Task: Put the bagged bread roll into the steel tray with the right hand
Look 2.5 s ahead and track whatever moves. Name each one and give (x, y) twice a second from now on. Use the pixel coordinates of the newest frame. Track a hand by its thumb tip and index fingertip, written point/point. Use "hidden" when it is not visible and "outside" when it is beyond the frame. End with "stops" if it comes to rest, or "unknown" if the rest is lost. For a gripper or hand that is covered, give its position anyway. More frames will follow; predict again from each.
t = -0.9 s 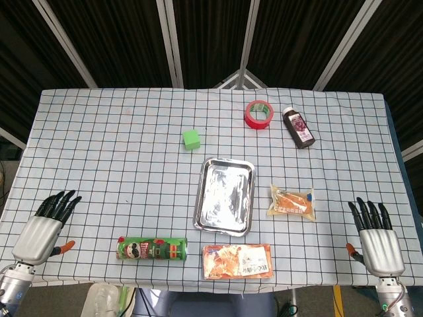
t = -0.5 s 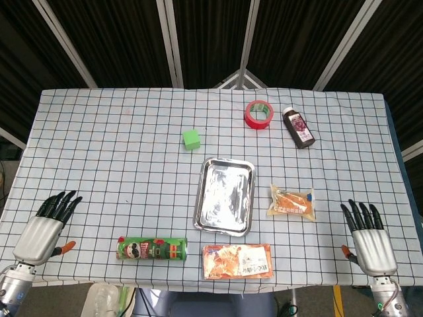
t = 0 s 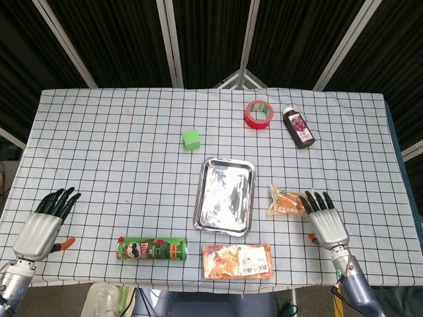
bagged bread roll: (291, 203) (291, 203) (282, 204) (260, 202) (231, 195) (223, 192)
right robot hand: (309, 235)/(300, 196) (295, 219)/(284, 181) (283, 217)/(275, 187) (258, 211)/(251, 186) (225, 201)/(218, 174) (215, 197)/(210, 166)

